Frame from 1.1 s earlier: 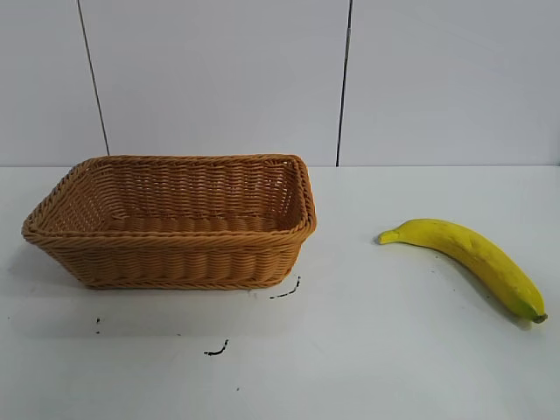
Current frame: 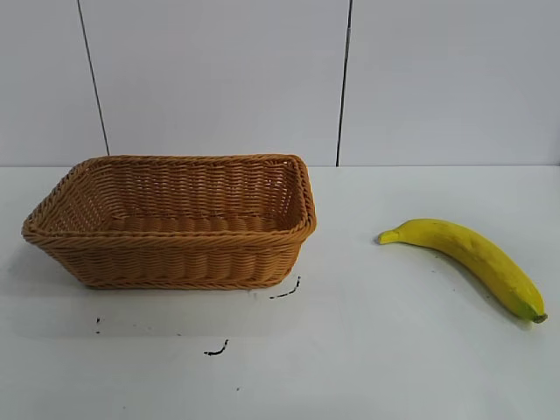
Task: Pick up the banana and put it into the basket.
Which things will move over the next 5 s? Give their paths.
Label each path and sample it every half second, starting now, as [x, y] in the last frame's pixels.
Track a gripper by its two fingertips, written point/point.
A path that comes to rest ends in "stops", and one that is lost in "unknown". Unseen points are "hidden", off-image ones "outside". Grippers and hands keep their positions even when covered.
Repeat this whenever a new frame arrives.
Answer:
yellow banana: [473, 257] [473, 257] [473, 257] [473, 257] [473, 257] [473, 257] [482, 212] [460, 164] [306, 146] [180, 138] [174, 167]
black robot gripper: outside outside [497, 172]/[556, 165] [466, 225]/[533, 216] [453, 249]/[515, 239] [449, 270]/[508, 257] [465, 230]/[512, 217] [453, 182]/[482, 170] [308, 165]/[312, 154] [190, 158]/[173, 149] [183, 184]/[166, 179]

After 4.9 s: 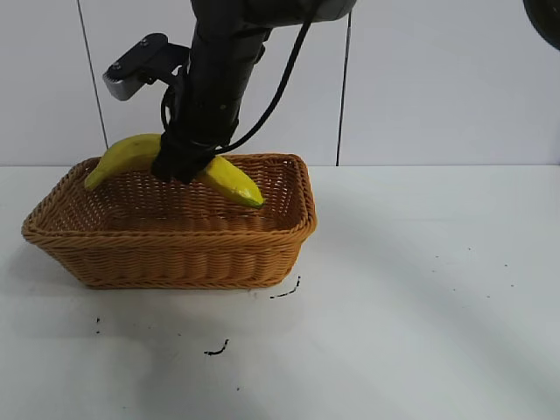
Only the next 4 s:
yellow banana: [174, 165] [176, 183] [193, 213] [198, 220] stops
black robot gripper: [184, 184]/[167, 179] [178, 185]/[165, 173] [212, 130]/[262, 110] [367, 115]/[437, 104] [435, 98]/[510, 91] [477, 78]/[558, 74] [534, 92]/[558, 87] outside outside

